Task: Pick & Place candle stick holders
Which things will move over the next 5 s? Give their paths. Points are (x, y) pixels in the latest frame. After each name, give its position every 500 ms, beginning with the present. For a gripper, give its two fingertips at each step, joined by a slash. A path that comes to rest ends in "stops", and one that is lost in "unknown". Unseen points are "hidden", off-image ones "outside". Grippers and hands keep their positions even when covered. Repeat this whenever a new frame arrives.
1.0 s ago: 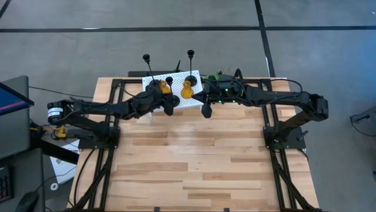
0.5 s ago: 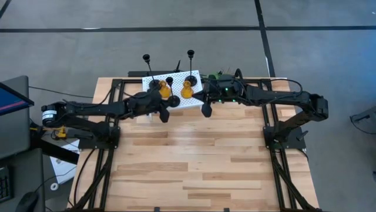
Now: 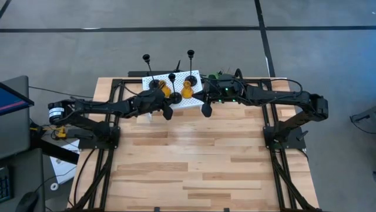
robot's left gripper: (175, 99)/(175, 99) (169, 103)/(169, 103) (158, 104)/(158, 104) (151, 106)/(151, 106) (152, 105)/(152, 106) (152, 106)/(152, 106) (152, 106)/(152, 106) (153, 106)/(153, 106) (140, 106)/(140, 106) (144, 113)/(144, 113) (149, 118)/(149, 118)
robot's right gripper: (192, 96)/(192, 96) (192, 98)/(192, 98) (211, 91)/(211, 91) (231, 92)/(231, 92) (253, 99)/(253, 99) (249, 113)/(249, 113) (239, 123)/(239, 123) (237, 122)/(237, 122) (237, 123)/(237, 123) (236, 126)/(236, 126) (236, 127)/(236, 127)

